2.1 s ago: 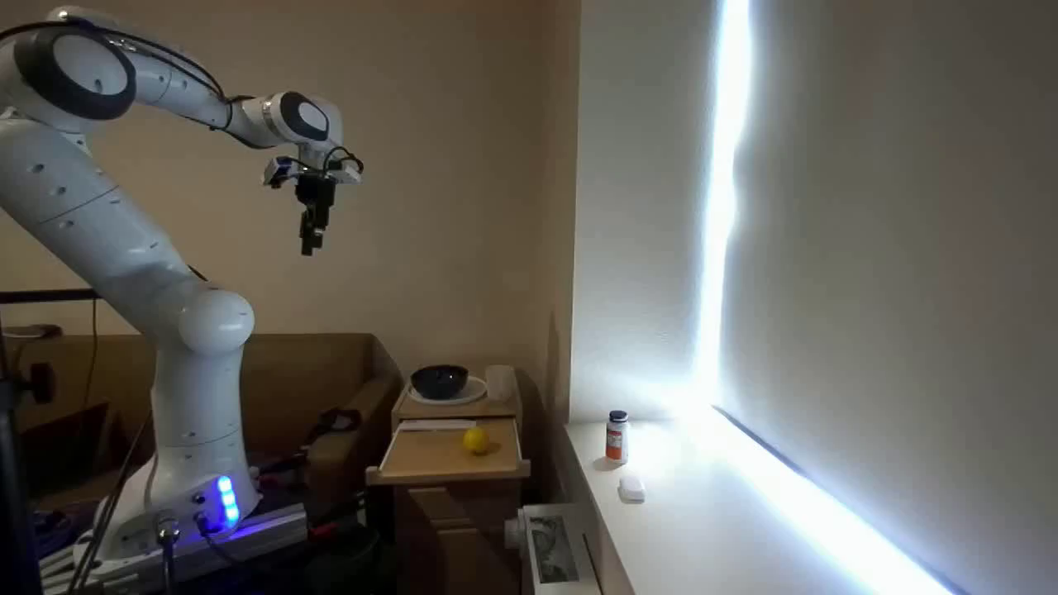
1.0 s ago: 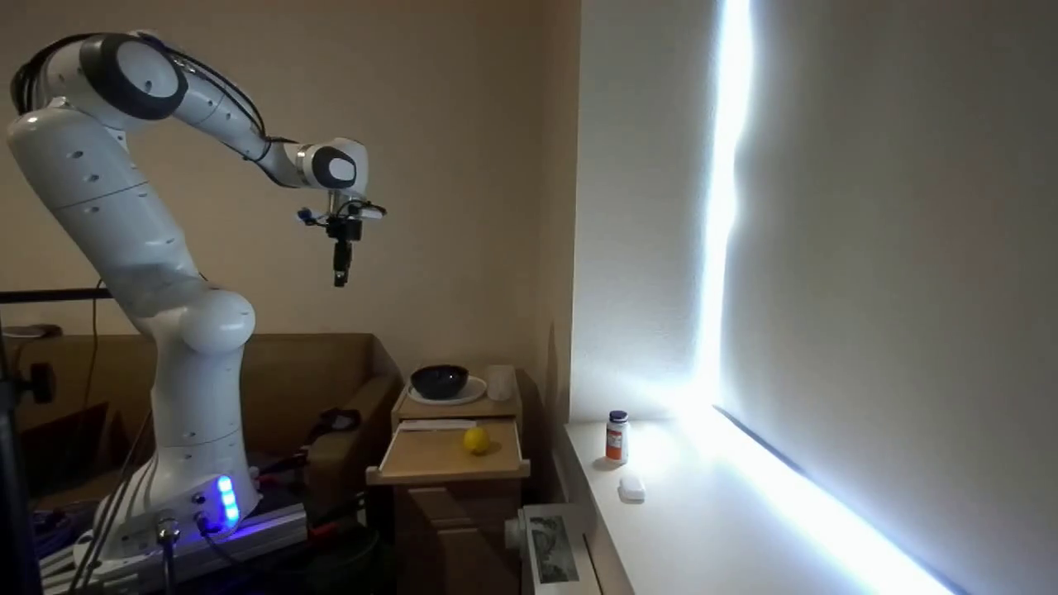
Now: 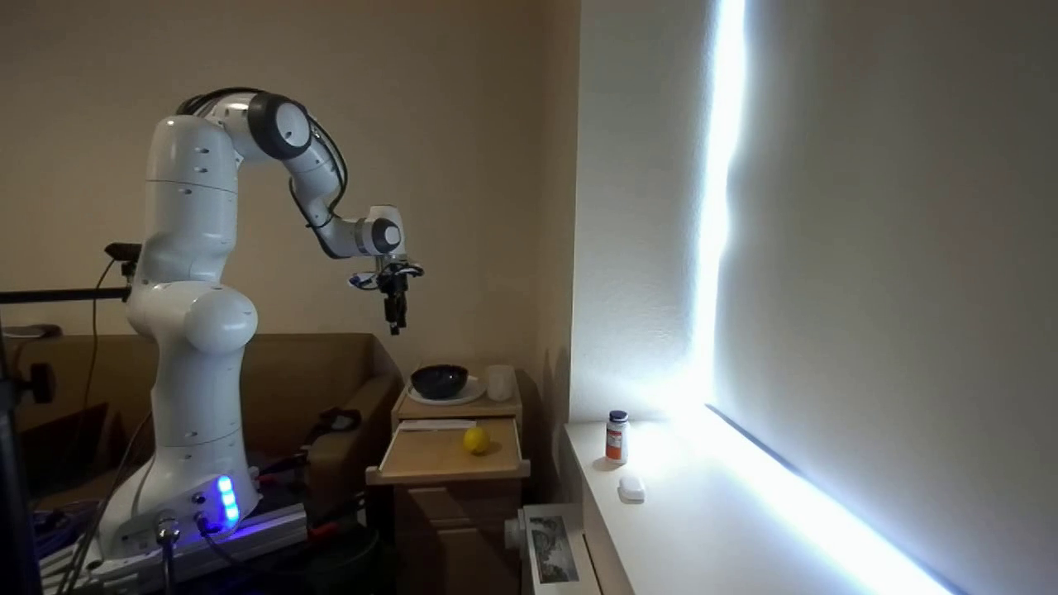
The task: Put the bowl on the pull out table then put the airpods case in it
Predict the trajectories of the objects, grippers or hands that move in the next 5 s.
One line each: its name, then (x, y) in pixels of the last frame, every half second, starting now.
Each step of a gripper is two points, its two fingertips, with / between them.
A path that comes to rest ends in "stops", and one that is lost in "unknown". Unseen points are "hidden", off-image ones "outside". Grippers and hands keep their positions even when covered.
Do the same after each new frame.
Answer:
black bowl: (440, 382) (440, 382) (440, 382) (440, 382) (440, 382) (440, 382) (440, 382) (442, 381) (444, 379) (448, 371) (424, 366)
gripper: (397, 334)/(403, 327) (396, 337)/(401, 330) (417, 364)/(425, 354) (427, 374)/(435, 361) (425, 376)/(433, 364) (425, 387)/(433, 375) (427, 394)/(437, 382) (430, 394)/(435, 387) (433, 391)/(434, 389) (442, 381)/(442, 380) (418, 375)/(418, 374)

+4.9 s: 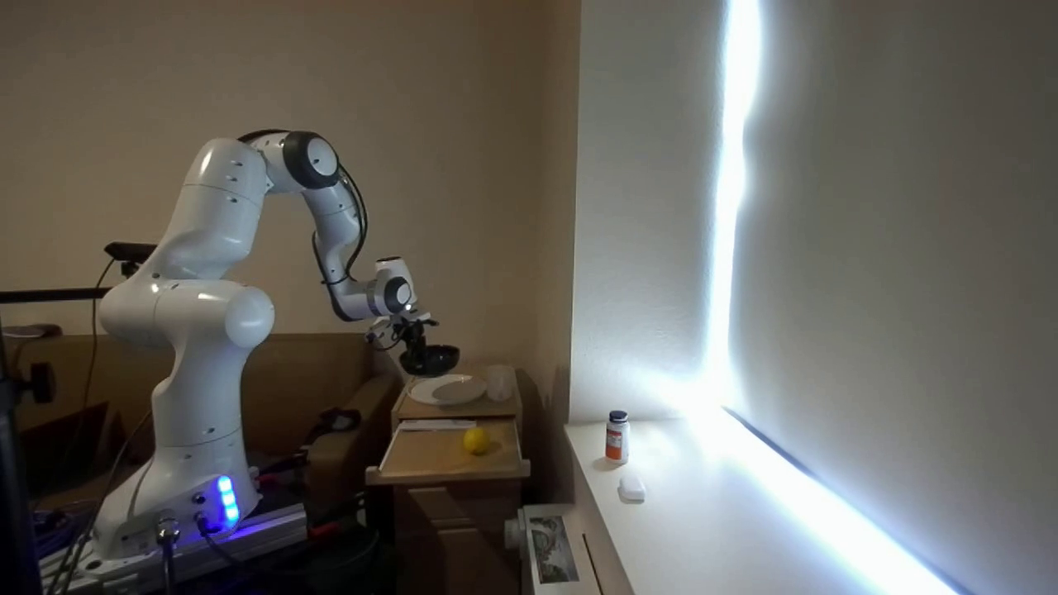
black bowl: (430, 360) (393, 398) (410, 420) (406, 425) (402, 431) (415, 430) stops
gripper: (424, 372)/(425, 371) (376, 411)/(377, 410) (384, 435)/(386, 434) (374, 442)/(376, 440) (370, 446)/(372, 444) (386, 445)/(388, 443) (389, 439)/(394, 436) (382, 447)/(400, 438) (393, 395)/(414, 376) (410, 349)/(426, 325) (426, 367)/(446, 345)

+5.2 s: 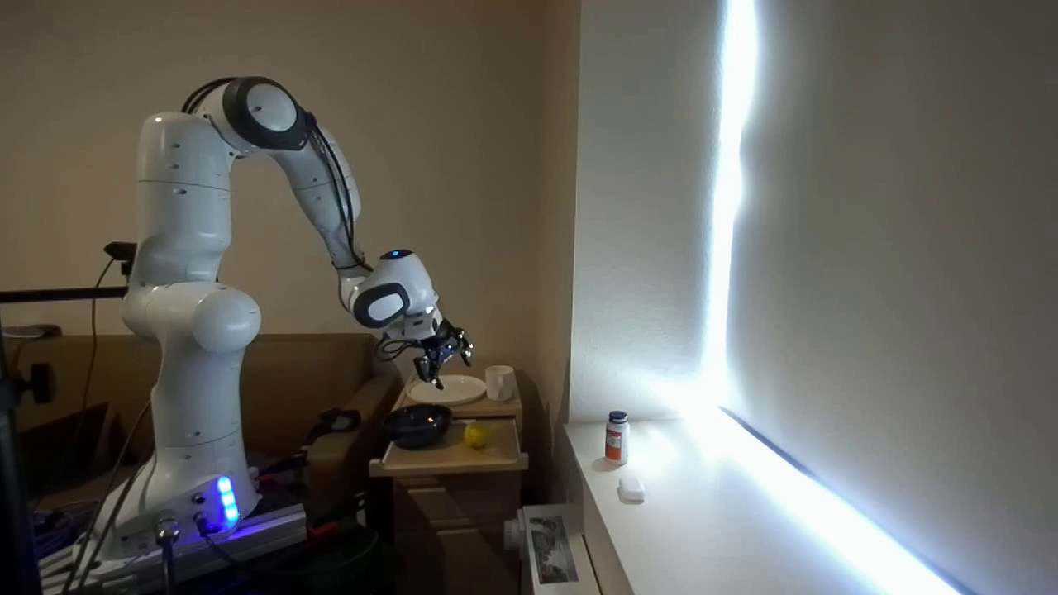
gripper: (443, 387)/(468, 366) (456, 412)/(487, 392) (492, 465)/(532, 448) (519, 482)/(565, 471) (541, 469)/(590, 472) (568, 434)/(613, 447) (588, 447)/(629, 459) (618, 474)/(653, 491) (615, 480)/(650, 497) stops

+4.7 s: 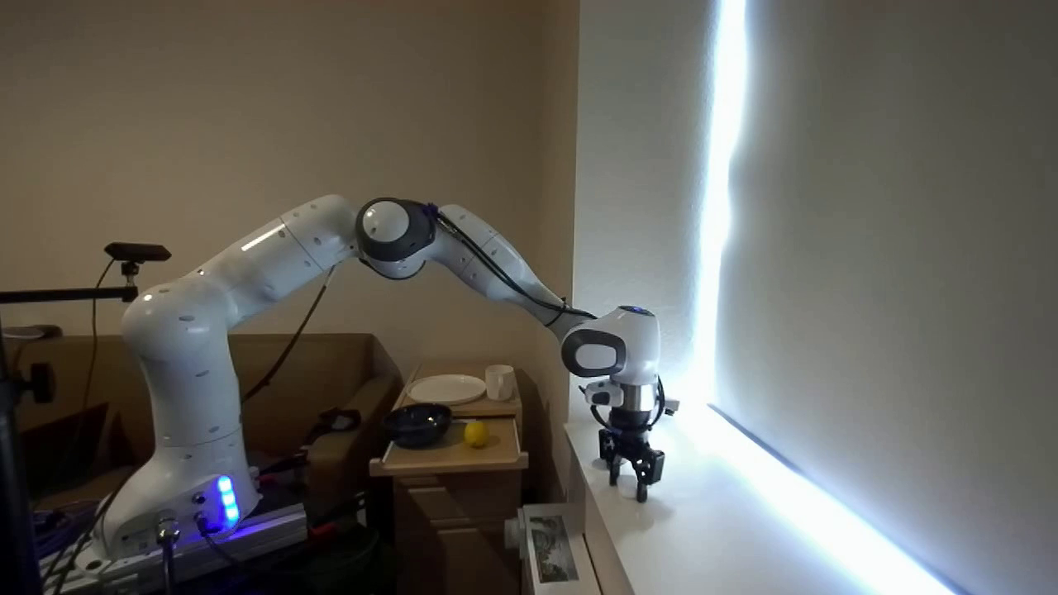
white airpods case: (628, 486) (613, 463) (573, 424) (557, 406) (517, 364) (482, 332) (462, 338) (424, 346) (421, 368) (418, 390) (418, 409)
gripper: (616, 485)/(642, 499) (603, 464)/(633, 475) (554, 422)/(585, 430) (546, 414)/(576, 420) (497, 366)/(522, 366) (472, 338)/(495, 336) (454, 341)/(474, 337) (410, 354)/(427, 351) (407, 363)/(423, 362) (399, 399)/(416, 398) (409, 417)/(428, 416)

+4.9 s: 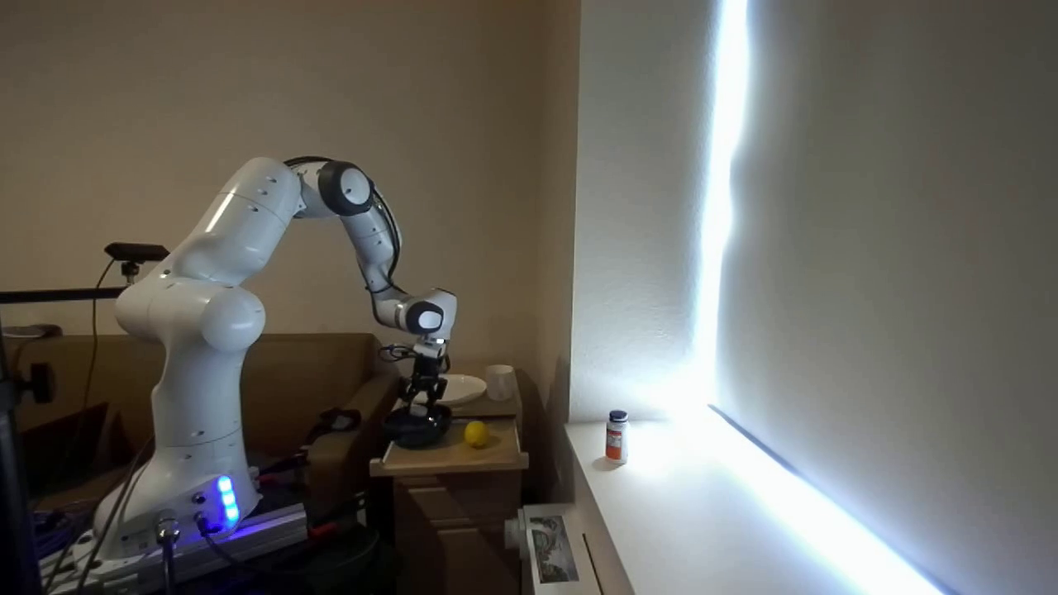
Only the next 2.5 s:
gripper: (408, 415)/(427, 414) (410, 422)/(430, 421) (406, 434)/(427, 432) (402, 434)/(428, 432) (410, 429)/(440, 424) (421, 385)/(449, 374)

